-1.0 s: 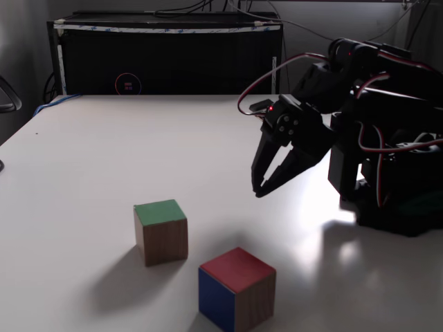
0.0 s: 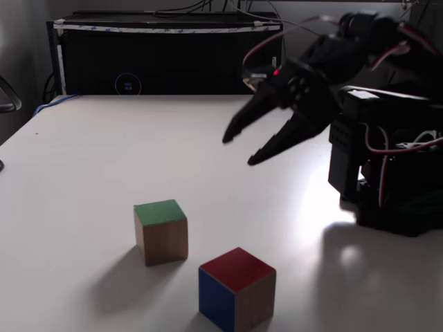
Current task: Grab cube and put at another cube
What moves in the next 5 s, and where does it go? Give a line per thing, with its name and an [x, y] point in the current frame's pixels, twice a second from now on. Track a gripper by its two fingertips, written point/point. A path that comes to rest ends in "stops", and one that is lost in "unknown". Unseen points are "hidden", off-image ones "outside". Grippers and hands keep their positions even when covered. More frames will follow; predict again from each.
wooden cube with green top: [161, 232] [161, 232] [161, 232] [161, 232] [161, 230] [161, 227] [206, 183] [223, 194] [232, 220] [238, 242] [235, 244]
black robot gripper: [225, 141]/[251, 163] [171, 121]/[232, 142] [132, 183]/[209, 186] [125, 218]/[199, 212] [125, 238]/[192, 226] [133, 234]/[188, 223] [174, 186]/[234, 174] [191, 198]/[252, 183] [199, 228]/[260, 210] [204, 252]/[266, 231] [190, 252]/[265, 230]

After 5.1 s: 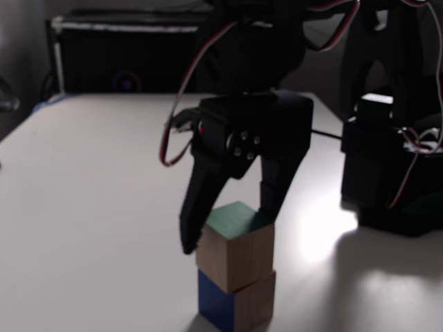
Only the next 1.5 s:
black robot gripper: [188, 252]/[264, 230] [210, 136]/[287, 148] [228, 158]/[274, 167] [245, 179]/[260, 185]

